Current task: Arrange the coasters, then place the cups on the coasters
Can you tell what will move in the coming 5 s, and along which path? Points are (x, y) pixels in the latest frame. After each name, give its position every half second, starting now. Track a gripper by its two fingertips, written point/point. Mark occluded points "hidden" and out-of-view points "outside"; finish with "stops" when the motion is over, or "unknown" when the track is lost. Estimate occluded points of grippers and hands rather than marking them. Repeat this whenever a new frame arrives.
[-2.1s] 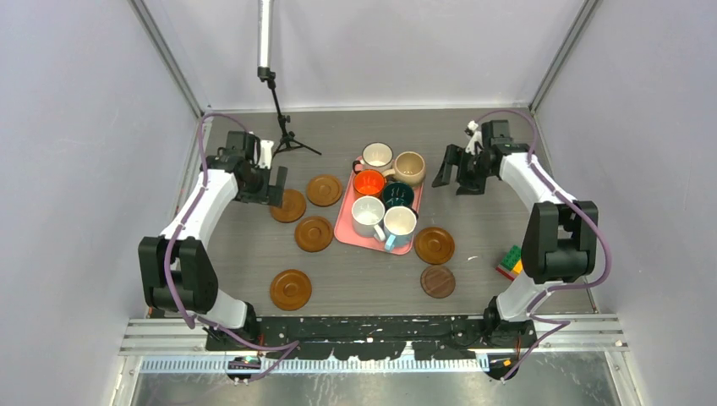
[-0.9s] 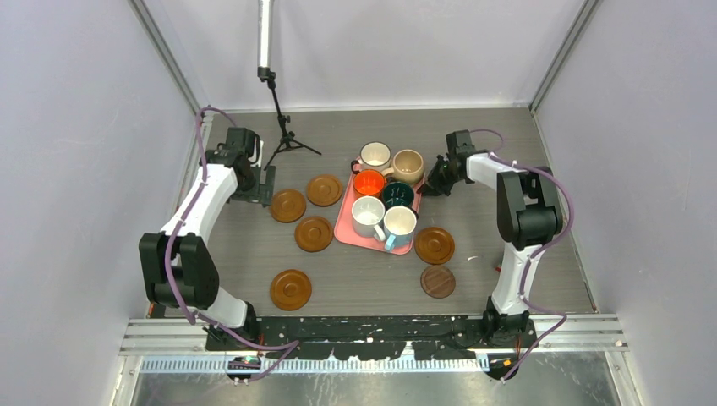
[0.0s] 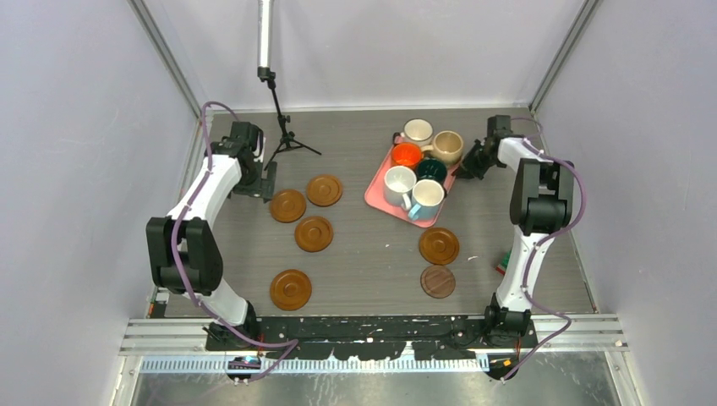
pink tray: (412, 183) (451, 177) (468, 183) (483, 190) stops
white mug with dark rim: (417, 135) (461, 130) (471, 134) (479, 139) stops
tan mug: (446, 147) (489, 144) (501, 147) (510, 150) (511, 150) hidden (511, 150) stops
orange cup: (406, 158) (447, 152) (463, 158) (476, 165) stops
dark green mug: (430, 173) (471, 169) (488, 174) (504, 181) (505, 182) (505, 182) hidden hidden hidden hidden hidden
plain white mug: (399, 185) (438, 178) (457, 185) (474, 194) (475, 195) stops
light blue mug: (426, 199) (464, 193) (485, 200) (505, 207) (506, 207) (506, 207) hidden hidden hidden hidden hidden
robot's left gripper: (231, 196)/(264, 200) (234, 195)/(268, 199) (244, 195)/(276, 202) (256, 202)/(285, 213) (264, 200)/(292, 213) (267, 199)/(296, 210) stops
robot's right gripper: (456, 176)/(456, 176) (497, 175)/(497, 175) (515, 181)/(515, 181) (526, 180)/(532, 181) (540, 149)/(561, 151) (434, 158)/(450, 149) (425, 191)/(436, 183) (437, 206)/(445, 199) (433, 195)/(441, 189) (431, 187)/(437, 183) (444, 211)/(448, 208)

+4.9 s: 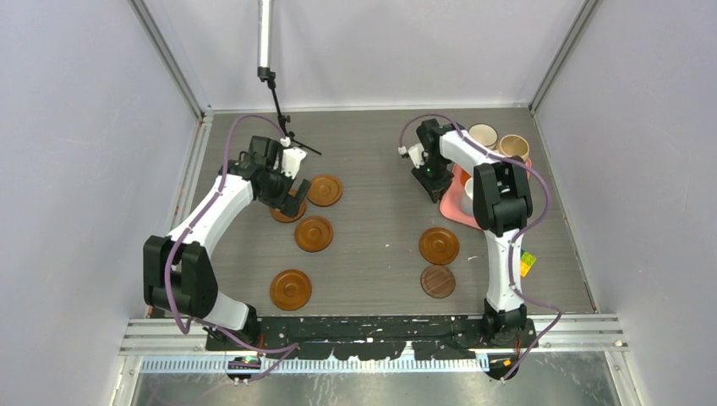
pink tray: (486, 191) (494, 191) (501, 192) stops
orange cup: (477, 166) (484, 171) (490, 176) stops
plain white mug: (477, 196) (488, 200) (498, 204) (501, 205) (501, 205) (501, 205) hidden hidden hidden hidden (504, 205)
brown wooden coaster: (324, 190) (324, 190) (324, 190) (324, 190) (324, 190) (323, 194) (324, 196) (325, 196) (326, 196) (330, 192) (350, 173)
brown wooden coaster: (438, 246) (438, 246) (438, 246) (438, 246) (438, 246) (430, 228) (414, 199) (404, 182) (404, 182) (404, 182) (402, 170)
robot's left gripper: (270, 197)/(297, 212) (270, 199)/(296, 215) (286, 196)/(308, 216) (304, 190)/(321, 209) (319, 196)/(331, 217) (331, 204)/(336, 218) (340, 195)/(345, 208) (297, 177)/(314, 191) (301, 184)/(319, 198) (319, 181)/(329, 189) (340, 162)/(349, 168)
robot's right gripper: (437, 202)/(441, 199) (453, 220)/(461, 215) (439, 214)/(453, 206) (443, 237)/(457, 227) (443, 240)/(456, 231) (438, 226)/(447, 222) (418, 185)/(427, 183) (409, 178)/(421, 177) (407, 178)/(421, 177) (410, 178)/(420, 177) (411, 169)/(420, 168)

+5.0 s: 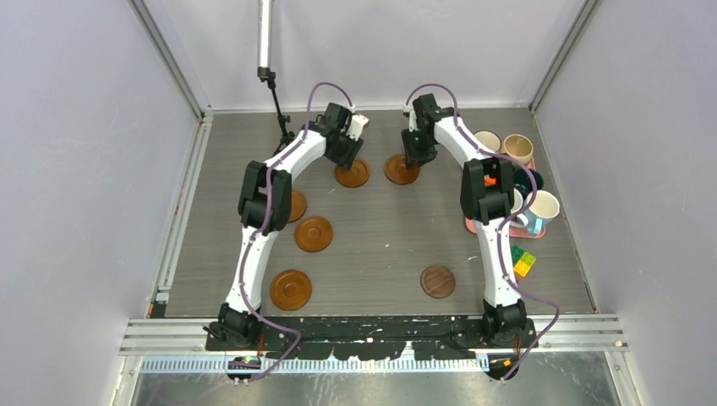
brown wooden coaster: (288, 205) (288, 205) (288, 205) (288, 205) (288, 205) (288, 205) (288, 205) (289, 209) (307, 218) (337, 215) (352, 211)
brown wooden coaster: (314, 233) (314, 233) (314, 233) (314, 233) (314, 233) (314, 233) (314, 233) (316, 232) (364, 219) (398, 212) (404, 211)
robot's left gripper: (341, 161)/(350, 166) (338, 155)/(351, 163) (334, 155)/(353, 166) (304, 165)/(325, 175) (262, 196)/(285, 201) (266, 196)/(287, 202) (267, 199)/(285, 206) (272, 202)/(284, 207) (293, 209)/(302, 215) (329, 206)/(337, 212) (342, 201)/(351, 206)
robot's right gripper: (410, 167)/(419, 165) (409, 161)/(420, 159) (406, 160)/(421, 157) (383, 158)/(400, 155) (332, 194)/(347, 186) (323, 210)/(337, 199) (314, 229)/(327, 214) (321, 231)/(329, 217) (367, 213)/(376, 204) (412, 209)/(422, 203) (412, 209)/(423, 203)

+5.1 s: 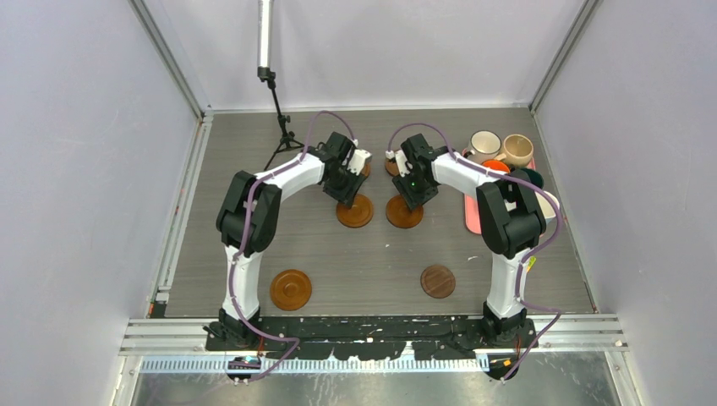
brown wooden coaster: (290, 289) (290, 289) (290, 289) (290, 289) (290, 289) (290, 289) (290, 289) (299, 287) (323, 281) (347, 276) (355, 273)
robot's left gripper: (343, 200)/(352, 206) (343, 201)/(352, 207) (342, 205)/(351, 211) (336, 205)/(352, 216) (309, 199)/(326, 220) (284, 258)/(290, 284) (288, 260)/(292, 286) (302, 263)/(302, 286) (343, 258)/(343, 280) (362, 249)/(363, 271) (353, 231)/(358, 260)
robot's right gripper: (412, 209)/(423, 203) (417, 213)/(428, 206) (415, 209)/(427, 203) (409, 206)/(424, 198) (416, 216)/(432, 201) (442, 266)/(454, 248) (445, 267)/(456, 251) (444, 271)/(454, 257) (444, 271)/(452, 261) (441, 268)/(447, 260) (437, 267)/(443, 259)

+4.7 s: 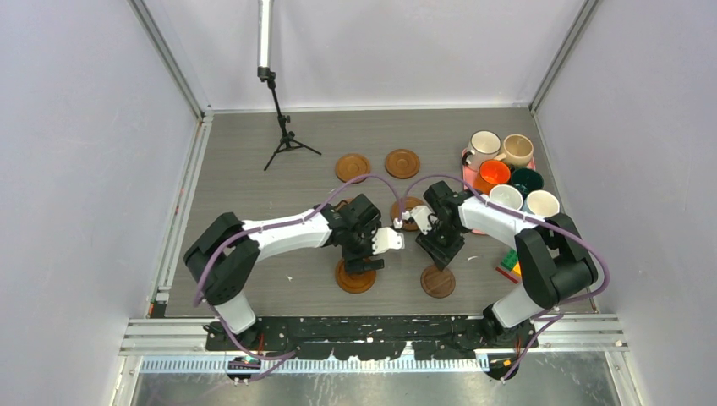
dark walnut coaster: (438, 282) (432, 279) (426, 277) (420, 274) (413, 271) stops
robot's left gripper: (362, 246)/(363, 272) (326, 211)/(340, 236) (308, 216)/(327, 235) (305, 217)/(326, 236) (306, 213)/(327, 232) (307, 208)/(328, 228) (304, 206)/(326, 225) stops
robot's right gripper: (440, 267)/(447, 260) (432, 267)/(437, 259) (421, 263)/(426, 257) (408, 251)/(419, 239) (421, 191)/(442, 183) (443, 154)/(466, 162) (455, 157)/(475, 166) (458, 157)/(474, 165) (461, 162)/(473, 167) (468, 165)/(473, 167) (469, 167)/(473, 169)

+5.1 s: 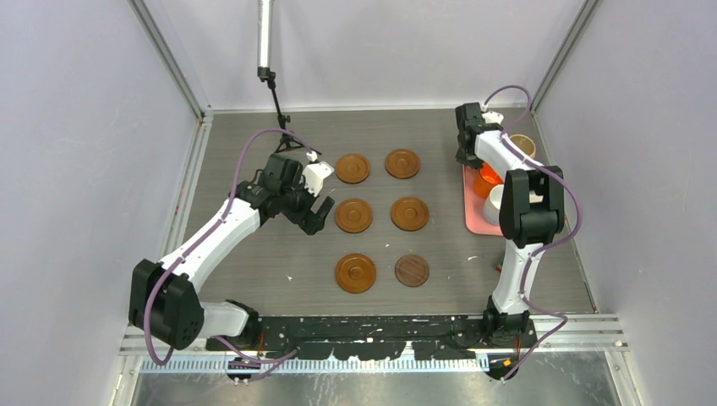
white mug with dark rim: hidden hidden hidden hidden hidden hidden hidden (434, 129) (398, 131) (357, 145) (352, 147)
robot's left gripper: (301, 206)/(323, 225) (301, 206)/(323, 225) (300, 206)/(323, 225) (300, 206)/(323, 225) (301, 205)/(323, 225) (303, 203)/(324, 222) (302, 203)/(325, 222) (293, 202)/(320, 216) (272, 210)/(301, 214) (260, 219)/(290, 219) (260, 221)/(290, 221)
robot's right gripper: (469, 165)/(473, 166) (470, 164)/(474, 166) (467, 168)/(476, 172) (468, 166)/(478, 170) (473, 165)/(481, 168) (476, 164)/(480, 166) (473, 166)/(477, 167) (458, 148)/(462, 149) (394, 143)/(398, 143) (363, 163)/(367, 161) (359, 163)/(363, 161)

